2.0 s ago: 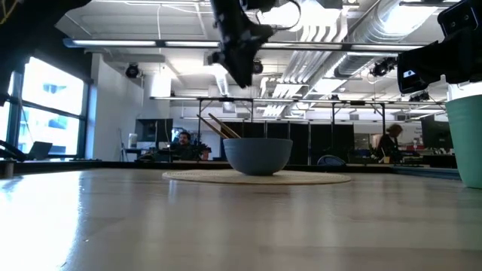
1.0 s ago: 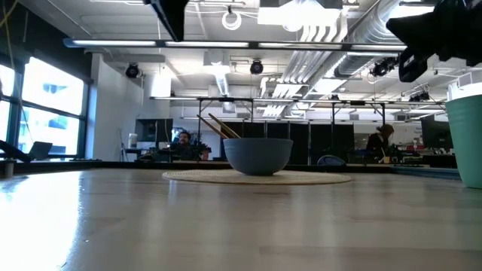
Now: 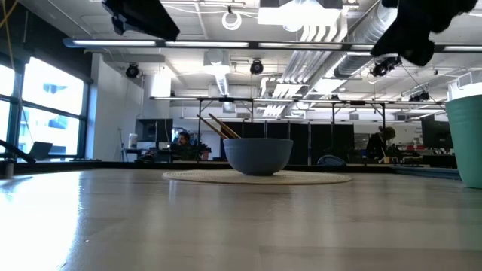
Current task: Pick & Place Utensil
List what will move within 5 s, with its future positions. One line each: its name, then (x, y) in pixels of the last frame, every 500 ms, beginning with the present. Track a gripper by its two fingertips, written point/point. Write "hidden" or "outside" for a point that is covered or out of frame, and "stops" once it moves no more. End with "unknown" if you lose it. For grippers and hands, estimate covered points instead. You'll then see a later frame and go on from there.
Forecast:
robot's left gripper: (179, 38)/(182, 34) (155, 18)/(156, 12) (150, 25)/(150, 18) (148, 25)/(148, 18) (145, 27)/(145, 19) stops
robot's right gripper: (372, 52)/(372, 52) (426, 53)/(426, 53) (446, 81)/(446, 81) (448, 80)/(450, 82) (446, 82)/(456, 81) (445, 82)/(455, 81) (448, 81)/(458, 80) (468, 94)/(477, 92) outside outside outside

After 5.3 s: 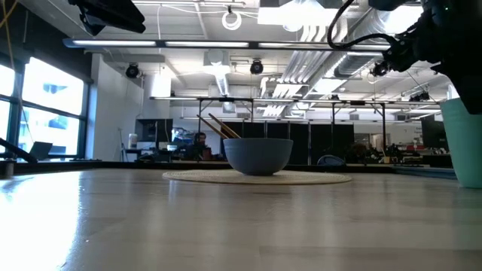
green cup: (476, 140) (441, 140) (405, 140) (370, 139) (371, 140) (371, 140) (371, 140) (371, 140) (371, 140) (365, 140) (360, 140)
robot's left gripper: (145, 28)/(144, 21) (145, 28)/(144, 21) (145, 29)/(144, 21) (142, 31)/(141, 24) (142, 31)/(141, 24) (142, 32)/(141, 24) (145, 37)/(145, 31) (146, 40)/(147, 33) stops
robot's right gripper: (474, 114)/(474, 114) (420, 100)/(420, 100) (373, 104)/(373, 105) (364, 112)/(364, 112) (359, 101)/(362, 104) (389, 50)/(394, 57) (433, 79)/(436, 98) (409, 127)/(407, 141) (382, 125)/(380, 132) (364, 110)/(362, 123) (360, 123)/(358, 130)

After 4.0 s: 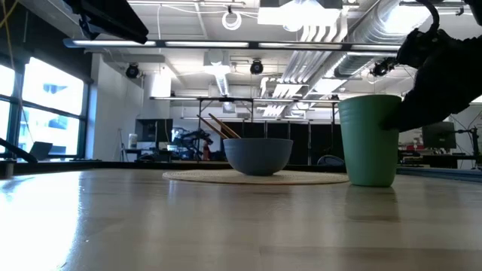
green cup: (371, 140) (365, 140) (360, 140) (355, 140) (345, 110) (323, 114) (306, 131) (302, 139) (298, 146) stops
robot's right gripper: (382, 125)/(380, 132) (364, 110)/(362, 123) (360, 123)/(358, 130) (344, 126)/(346, 132) (331, 89)/(341, 101) (307, 103)/(326, 106) (286, 125)/(305, 126) (283, 136)/(304, 139) (281, 138)/(303, 140) (281, 144)/(303, 146) (290, 142)/(312, 143)

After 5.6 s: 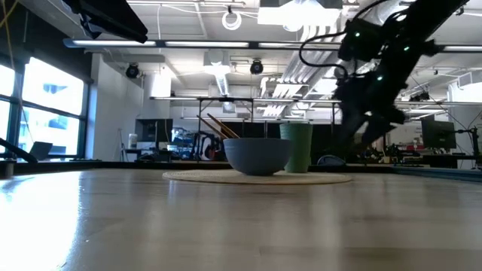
blue straw: hidden hidden hidden hidden hidden hidden (322, 58) (302, 67) (302, 102) (308, 117) (310, 118)
robot's right gripper: (339, 143)/(358, 148) (452, 131)/(477, 147) outside outside outside (455, 167)/(456, 167) (312, 7)/(312, 7) (307, 15)/(307, 15) (306, 62)/(308, 62) (301, 65)/(309, 68) (318, 5)/(324, 12)

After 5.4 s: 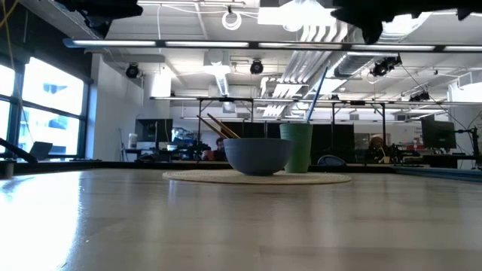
robot's left gripper: (142, 11)/(138, 2) (143, 21)/(140, 14) (141, 28)/(139, 22) (142, 40)/(140, 35) (127, 36)/(123, 29) (111, 27)/(103, 19) (122, 51)/(116, 46) (124, 71)/(119, 67) stops
robot's right gripper: (333, 3)/(331, 13) (342, 49)/(340, 58) (379, 18)/(370, 28) (398, 24)/(387, 34) (396, 52)/(385, 59) stops

